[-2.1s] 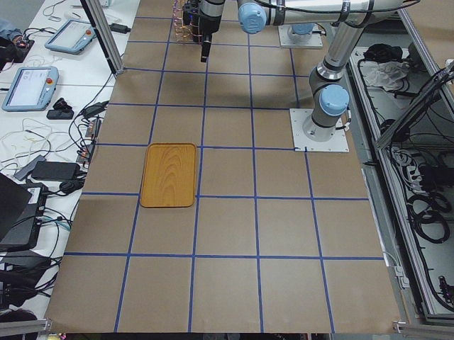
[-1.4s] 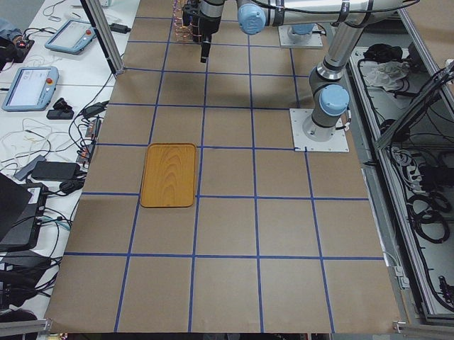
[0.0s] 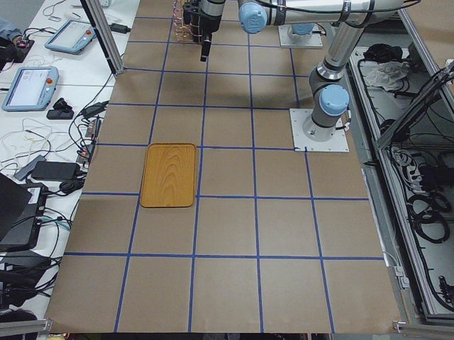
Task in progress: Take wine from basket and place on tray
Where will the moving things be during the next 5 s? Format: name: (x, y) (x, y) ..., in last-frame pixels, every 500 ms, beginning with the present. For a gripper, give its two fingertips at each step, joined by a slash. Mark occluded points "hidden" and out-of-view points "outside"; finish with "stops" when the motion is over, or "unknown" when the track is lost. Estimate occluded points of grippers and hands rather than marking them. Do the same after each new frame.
dark wine bottle: hidden hidden hidden hidden hidden hidden (219, 41) (225, 62) (228, 72) (231, 81) (231, 84)
robot's left gripper: (203, 61)/(204, 47) (203, 61)/(204, 47) (204, 61)/(204, 47) (203, 61)/(204, 46) (203, 63)/(204, 49) (203, 66)/(203, 52) (201, 73)/(201, 58) (200, 78)/(200, 63) (200, 79)/(200, 64) (200, 79)/(200, 64) (199, 76)/(199, 60)
robot's right gripper: outside outside outside outside outside outside (221, 23)/(221, 20) (230, 45)/(230, 41) (238, 60)/(237, 56) (239, 66)/(239, 62) (236, 63)/(236, 54)

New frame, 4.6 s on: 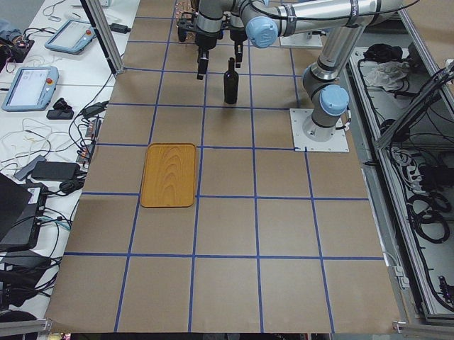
robot's left gripper: (200, 79)/(200, 64) (200, 75)/(200, 59) (206, 65)/(204, 49) (219, 58)/(217, 44) (227, 68)/(225, 54) (230, 72)/(227, 58) (234, 73)/(231, 60) (236, 72)/(234, 61) (235, 70)/(234, 63) (233, 71)/(232, 64) (231, 69)/(230, 64)
robot's right gripper: (238, 67)/(238, 62) (233, 57)/(234, 47) (212, 21)/(214, 11) outside outside outside outside outside stops

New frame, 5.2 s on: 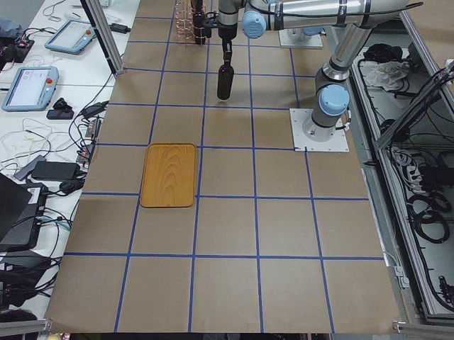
dark wine bottle: (225, 79) (215, 97) (204, 116) (192, 135) (174, 156) (172, 162) stops
robot's left gripper: (227, 64)/(226, 60) (212, 62)/(212, 57) (205, 94)/(205, 88) (190, 123)/(190, 116) (171, 145)/(172, 139) (170, 151)/(171, 144) (170, 153)/(171, 146) (173, 145)/(175, 129) (190, 102)/(191, 85) (209, 59)/(209, 45) (214, 51)/(214, 38)

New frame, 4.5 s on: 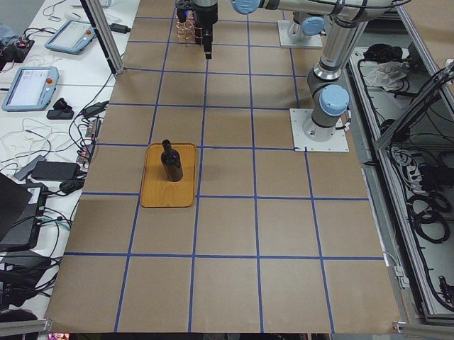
robot's left gripper: (209, 59)/(209, 45) (214, 51)/(214, 38) (212, 49)/(212, 36) (212, 49)/(213, 35) (213, 47)/(214, 32) (213, 46)/(214, 32) (213, 46)/(214, 31) (213, 46)/(214, 31) (215, 48)/(216, 33) (215, 48)/(216, 34) (211, 47)/(212, 33)

